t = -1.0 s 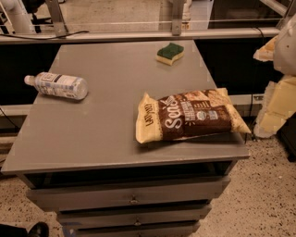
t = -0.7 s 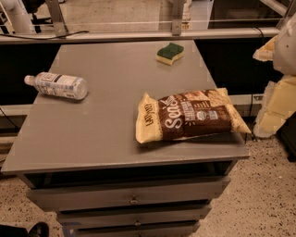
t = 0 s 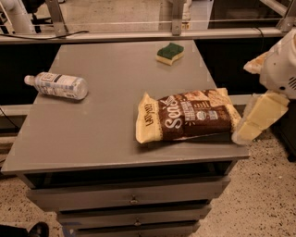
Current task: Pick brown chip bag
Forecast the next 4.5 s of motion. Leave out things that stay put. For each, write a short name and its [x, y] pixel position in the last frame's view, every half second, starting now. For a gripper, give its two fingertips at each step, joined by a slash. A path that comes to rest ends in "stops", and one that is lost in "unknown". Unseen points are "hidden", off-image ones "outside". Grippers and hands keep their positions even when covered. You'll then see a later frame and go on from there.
brown chip bag: [189, 116] [189, 115] [189, 114] [187, 112] [186, 110] [185, 107] [185, 106] [185, 100] [184, 82] [183, 80]
robot gripper with yellow fingers: [237, 141]/[245, 68] [211, 149]/[224, 84] [195, 154]/[210, 95] [188, 141]/[201, 98] [183, 129]/[196, 100] [182, 125]/[195, 101] [182, 124]/[194, 101] [182, 117]/[194, 96] [184, 99]/[194, 80] [183, 98]/[193, 78]

